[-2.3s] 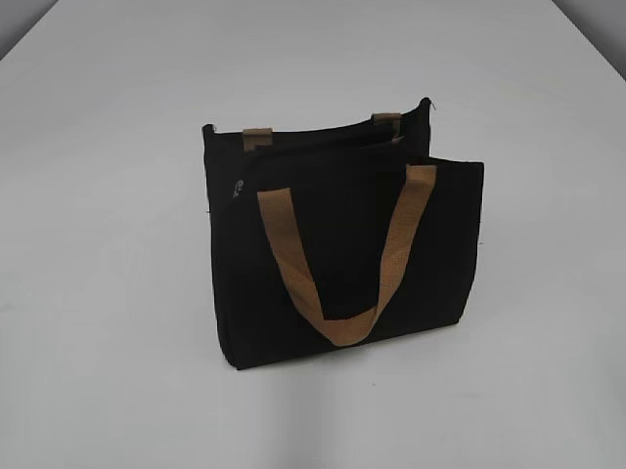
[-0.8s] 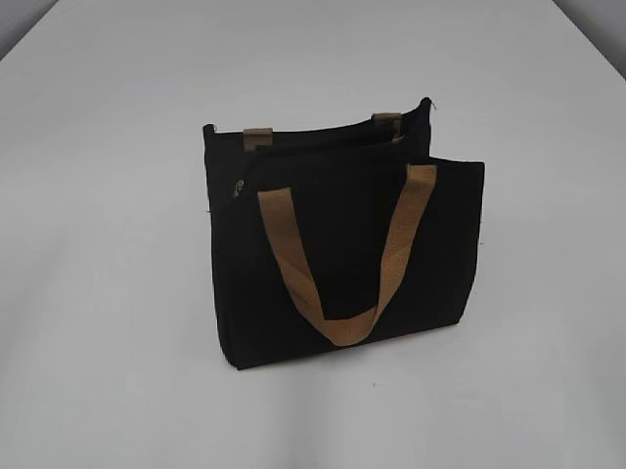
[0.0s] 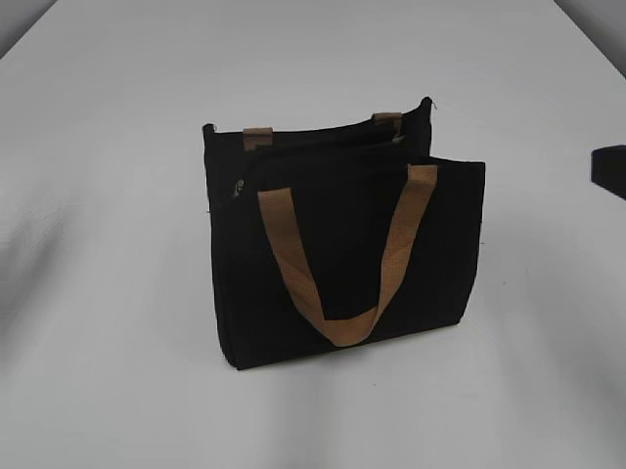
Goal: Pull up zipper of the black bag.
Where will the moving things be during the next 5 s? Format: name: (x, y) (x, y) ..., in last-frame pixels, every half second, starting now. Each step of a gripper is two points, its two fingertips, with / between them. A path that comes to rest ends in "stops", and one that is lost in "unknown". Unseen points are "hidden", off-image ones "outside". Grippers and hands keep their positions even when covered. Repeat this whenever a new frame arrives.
metal zipper pull with ring: (238, 189) (238, 189) (238, 189) (241, 185) (234, 190) (232, 185) (230, 179) (232, 172) stops
robot's left gripper: outside (138, 203)/(167, 207) (179, 227)/(208, 241) (230, 237)/(258, 254) (237, 238)/(239, 239) (191, 201)/(192, 201) (160, 158)/(161, 158) (152, 134)/(153, 134) stops
robot's right gripper: (613, 166)/outside (532, 140)/(580, 119) (527, 142)/(575, 121) (527, 142)/(575, 121) (529, 123)/(577, 102) (448, 66)/(489, 27) (271, 138)/(294, 104) (245, 166)/(259, 144) (250, 190)/(261, 168) (242, 186)/(250, 169) (250, 180)/(250, 180)

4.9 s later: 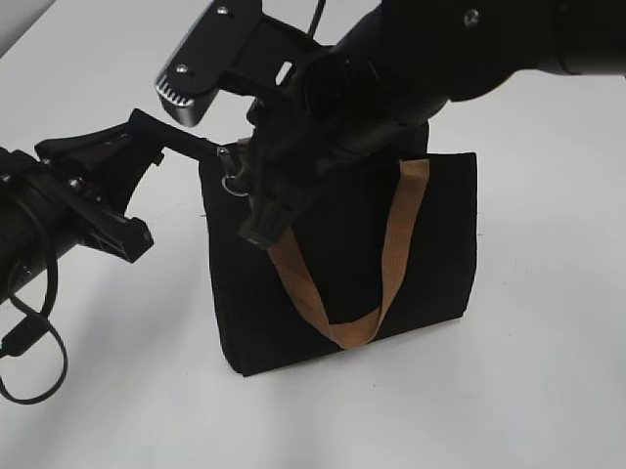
metal zipper pull with ring: (231, 172) (239, 167) (240, 163) (240, 159) (241, 157) (241, 157) (246, 156) (311, 143) (403, 128) (434, 140) (418, 144)
robot's left gripper: (149, 132)/(150, 133) (142, 130)/(143, 130) (147, 145)/(148, 145) (146, 152)/(148, 152) (146, 129)/(148, 129) (147, 129)/(148, 129) (147, 138)/(148, 139) (144, 168)/(145, 169) (141, 176)/(142, 176) (141, 189)/(142, 189) (98, 181)/(130, 188)
robot's right gripper: (248, 182)/(248, 182) (263, 175)/(263, 175) (293, 165)/(293, 165) (340, 126)/(340, 126) (247, 159)/(259, 122) (236, 171)/(247, 143) (247, 152)/(247, 152) (300, 144)/(300, 144) (421, 120)/(421, 120) (471, 133)/(475, 129) (559, 170)/(606, 149)

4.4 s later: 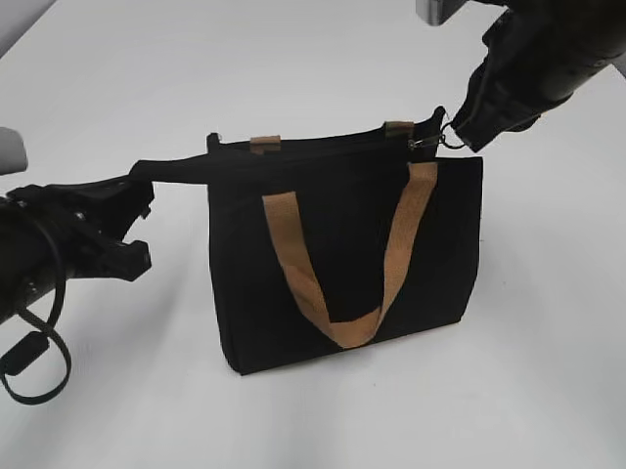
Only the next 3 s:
metal zipper pull with ring: (437, 140) (421, 143) (405, 147) stops
robot's left gripper: (142, 186)/(143, 186) (114, 176)/(142, 181) outside outside stops
robot's right gripper: (470, 130)/(470, 130) (535, 156)/(578, 135) outside outside stops

